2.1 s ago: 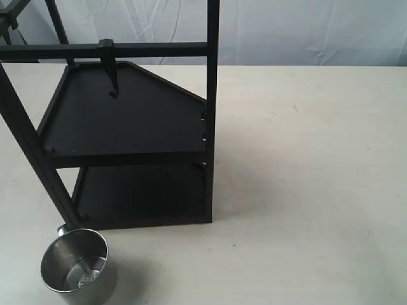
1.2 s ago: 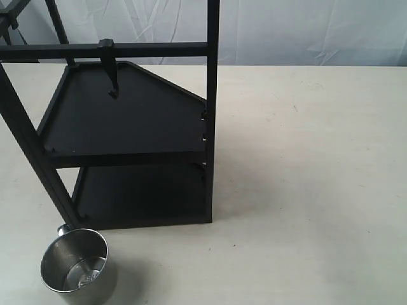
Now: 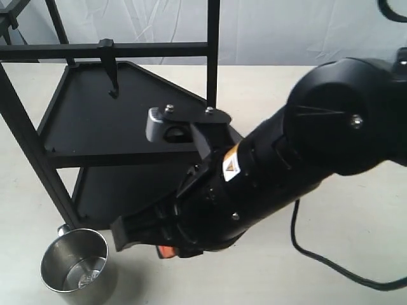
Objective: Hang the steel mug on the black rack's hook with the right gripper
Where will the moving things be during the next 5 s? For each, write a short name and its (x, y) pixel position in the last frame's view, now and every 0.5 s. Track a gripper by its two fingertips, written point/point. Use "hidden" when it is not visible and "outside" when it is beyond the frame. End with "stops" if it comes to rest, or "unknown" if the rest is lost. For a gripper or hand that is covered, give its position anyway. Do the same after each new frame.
steel mug: (78, 266) (78, 266) (78, 266) (78, 266) (78, 266) (72, 270) (66, 269) (53, 259) (47, 236) (62, 189) (82, 170)
robot's right gripper: (160, 249)/(165, 247) (99, 262)/(143, 257) (78, 260)/(120, 259) (85, 268)/(124, 268) (84, 262)/(123, 263) (103, 271)/(106, 271) (98, 269)/(101, 269) (81, 266)/(85, 266) (83, 239)/(87, 239) (121, 197)/(124, 198) (138, 187)/(140, 188)

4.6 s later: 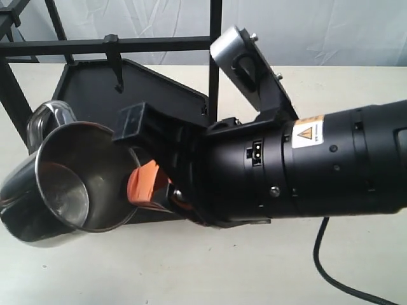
steel mug: (66, 179) (86, 168) (106, 158) (125, 147) (125, 136) (120, 122) (116, 129) (116, 136) (117, 140) stops
robot's right gripper: (124, 193)/(127, 194) (138, 178)/(141, 180) (144, 147)/(147, 149) (167, 174)/(169, 176) (170, 161)/(172, 163) (165, 152)/(167, 155) (160, 162)/(161, 164) (161, 160)/(163, 162) (160, 165)/(162, 167) stops

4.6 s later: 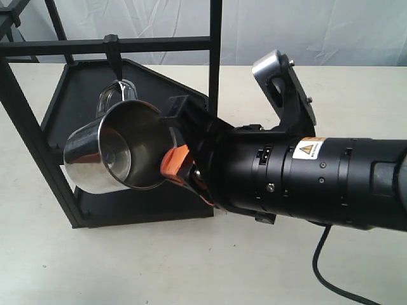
steel mug: (119, 142) (119, 142) (119, 142) (120, 142) (125, 143) (130, 144) stops
robot's right gripper: (160, 167)/(162, 168) (160, 167)/(162, 169) (160, 167)/(162, 168) (159, 166)/(163, 169) (151, 159)/(170, 174) (165, 142)/(167, 143) (213, 48)/(213, 48) outside outside outside outside

